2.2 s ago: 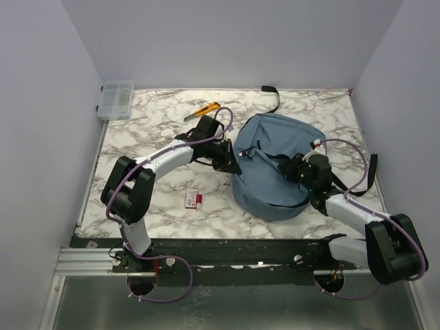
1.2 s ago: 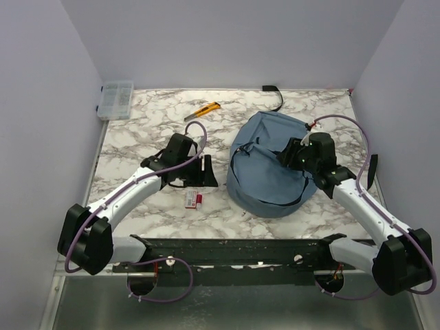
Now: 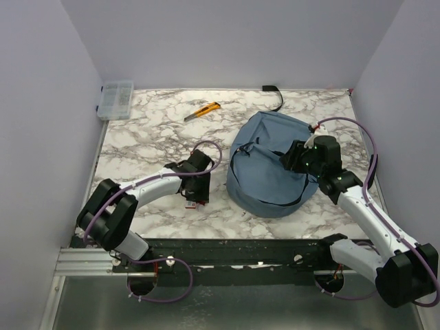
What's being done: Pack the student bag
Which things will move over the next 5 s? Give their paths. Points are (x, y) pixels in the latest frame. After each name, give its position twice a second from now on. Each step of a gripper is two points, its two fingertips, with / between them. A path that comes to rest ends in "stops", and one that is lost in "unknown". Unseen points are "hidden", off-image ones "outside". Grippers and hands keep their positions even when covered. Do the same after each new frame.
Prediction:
small red bottle with white cap: (201, 202) (209, 199) (225, 184) (263, 165) (277, 158) (276, 149) (276, 148) (274, 154) (276, 156) hidden hidden
robot's left gripper: (201, 201)/(208, 201) (207, 201)/(208, 201) (226, 180)/(227, 180) (263, 161)/(263, 161) (278, 153)/(279, 152) (275, 145)/(276, 144) (274, 145)/(275, 145) (271, 151)/(272, 149) (273, 155)/(277, 149) (267, 159)/(276, 152) (256, 150)/(269, 147)
robot's right gripper: (280, 158)/(291, 159) (284, 155)/(295, 155) (281, 155)/(291, 154) (288, 151)/(289, 151) (285, 151)/(285, 151) stops

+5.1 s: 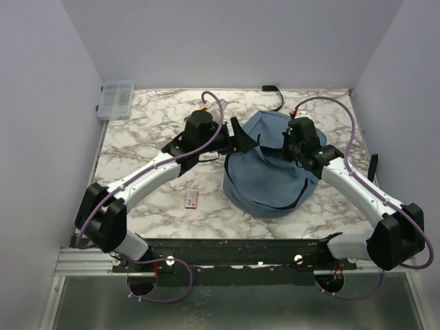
small red and white box: (191, 199) (191, 199) (191, 199) (191, 199) (201, 190) (218, 176) (266, 170) (275, 167) (272, 160) stops
robot's left gripper: (243, 147)/(256, 144) (191, 192)/(209, 188) (181, 203)/(199, 199) (185, 202)/(198, 200) (189, 201)/(198, 201) (211, 178)/(220, 178) (269, 173)/(275, 171) (275, 175)/(280, 171) (271, 163)/(276, 159) (268, 163)/(274, 158) (268, 159)/(276, 151)

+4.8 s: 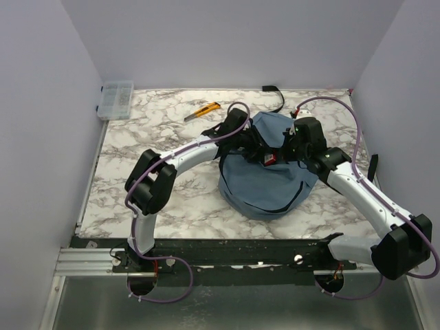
robot's left gripper: (267, 158)/(273, 152) (268, 159)/(278, 149) (255, 154)/(266, 148) (226, 162)/(238, 160) (221, 166)/(233, 167) (222, 169)/(234, 169) (223, 146)/(238, 142) (228, 147)/(238, 143) (235, 146)/(235, 146) (229, 145)/(229, 145) (222, 144)/(229, 139)
robot's right gripper: (281, 150)/(281, 150) (281, 150)/(281, 150) (275, 163)/(285, 163) (266, 152)/(276, 153) (259, 144)/(264, 147) (257, 140)/(259, 141) (260, 138)/(260, 138) (271, 142)/(271, 142) (288, 147)/(288, 147) (312, 166)/(312, 166) (298, 161)/(301, 162)

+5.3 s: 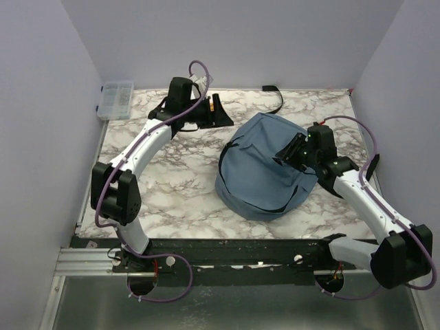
robot's left gripper: (223, 125)/(233, 123) (248, 136)/(258, 145) (252, 151)/(253, 152) (247, 155)/(247, 155) (252, 151)/(252, 151) (251, 154)/(252, 155) (238, 156)/(244, 155) stops
robot's right gripper: (278, 154)/(285, 160) (275, 157)/(282, 165) (277, 157)/(281, 164) (280, 152)/(285, 159) (275, 151)/(279, 156) (277, 155)/(277, 155) (289, 156)/(289, 156) (284, 155)/(286, 156) (281, 154)/(283, 156) (279, 154)/(283, 157) (285, 159)/(285, 159)

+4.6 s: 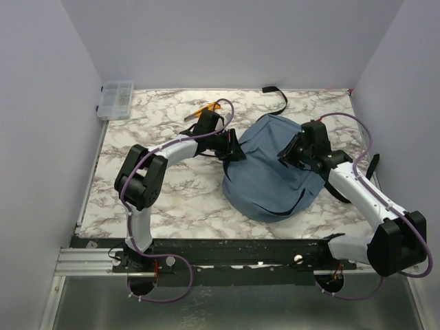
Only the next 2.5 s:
blue backpack: (273, 168) (274, 168) (279, 171) stops
robot's left gripper: (238, 159)/(245, 157) (236, 159)/(242, 157) (232, 159)/(238, 157) (228, 148)/(238, 146) (217, 130)/(229, 137) (173, 113)/(193, 129)
robot's right gripper: (279, 155)/(283, 157) (290, 161)/(290, 161) (314, 185)/(314, 185) (315, 163)/(326, 172) (312, 127)/(334, 136) (335, 122)/(361, 132)

